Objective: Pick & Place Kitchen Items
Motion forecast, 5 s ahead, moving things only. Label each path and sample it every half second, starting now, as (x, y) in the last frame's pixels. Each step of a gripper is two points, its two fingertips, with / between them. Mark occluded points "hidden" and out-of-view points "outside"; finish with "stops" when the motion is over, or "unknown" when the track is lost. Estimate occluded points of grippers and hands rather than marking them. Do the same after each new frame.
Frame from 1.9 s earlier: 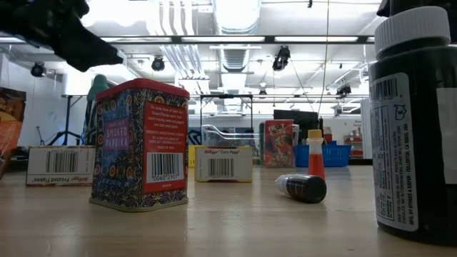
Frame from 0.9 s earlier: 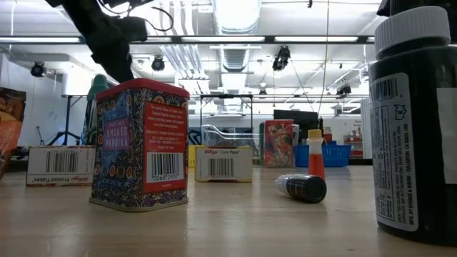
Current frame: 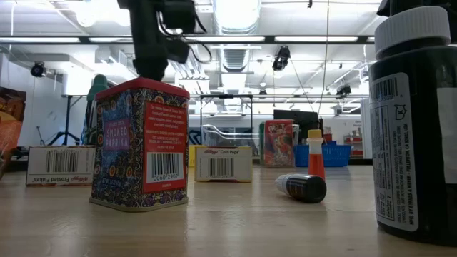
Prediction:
robot's left gripper: (155, 104)/(156, 104) (157, 112)/(156, 112) (158, 108)/(157, 108) (160, 92)/(139, 90) (177, 97)/(145, 99) (169, 121)/(135, 123) (169, 136)/(136, 139) (169, 143)/(141, 146) (163, 146)/(147, 148) (166, 136)/(151, 138) (189, 109)/(180, 112)

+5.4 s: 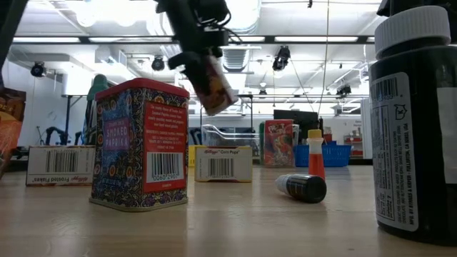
purple Raisin Bran cereal box: (212, 86) (225, 100) (221, 124) (219, 138) (218, 141) stops
robot's left gripper: (215, 89)/(209, 93) (225, 105)/(221, 108) (219, 124)/(217, 127) (217, 140)/(215, 143) (216, 141)/(213, 145) (215, 137)/(212, 142) (218, 111)/(216, 115) (209, 124)/(207, 129) (213, 99)/(212, 103) (204, 68)/(201, 64) (170, 72)/(167, 69)

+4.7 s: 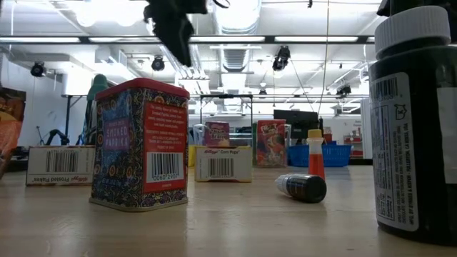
robot's left gripper: (186, 66)/(181, 66) (154, 87)/(156, 82) (136, 102)/(146, 97) (101, 107)/(119, 105) (93, 108)/(116, 104) (97, 116)/(130, 109) (114, 122)/(144, 111) (108, 120)/(134, 108) (99, 121)/(129, 109) (98, 112)/(138, 103) (85, 126)/(131, 124)

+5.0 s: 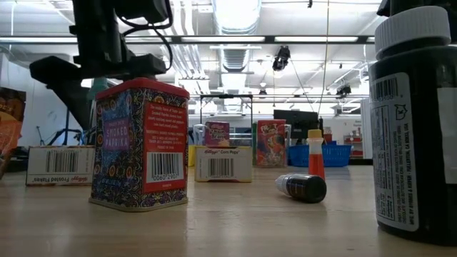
blue Frosted Flakes cereal box: (68, 166) (68, 166) (68, 166) (68, 166) (68, 166) (67, 166) (67, 166) (68, 166) (85, 160) (124, 146) hidden
robot's left gripper: (85, 126)/(131, 124) (89, 137)/(136, 136) (84, 138)/(133, 138) (77, 138)/(127, 140) (79, 146)/(130, 148) (77, 165)/(126, 170) (77, 166)/(125, 172) (75, 164)/(124, 169) (80, 164)/(119, 168) (133, 126)/(161, 129) (151, 91)/(175, 99)

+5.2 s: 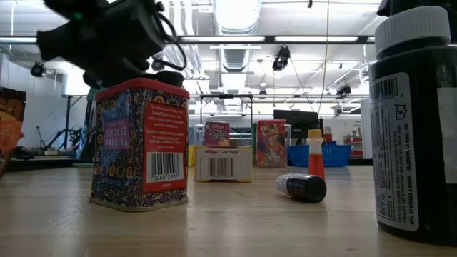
robot's left gripper: (148, 92)/(172, 99) (137, 108)/(161, 111) (136, 111)/(160, 115) (133, 114)/(162, 116) (138, 107)/(168, 109) (139, 92)/(169, 95) (151, 60)/(174, 58) (158, 30)/(155, 9) (145, 54)/(131, 46) (147, 88)/(120, 86) (152, 117)/(121, 117)

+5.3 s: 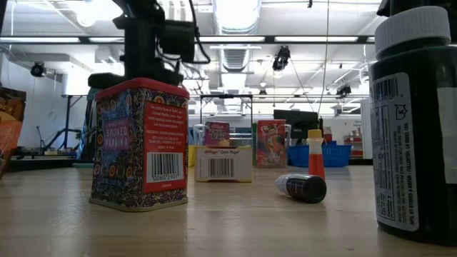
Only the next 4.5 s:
blue Frosted Flakes cereal box: hidden hidden hidden hidden hidden hidden (219, 98) (215, 127) (210, 138) (216, 124)
robot's left gripper: (149, 131)/(119, 132) (150, 137)/(123, 139) (148, 137)/(125, 138) (146, 138)/(127, 138) (151, 132)/(137, 133) (211, 88)/(206, 91) (216, 98)/(214, 105) (214, 124)/(210, 130) (210, 133)/(206, 139) (213, 118)/(212, 122)

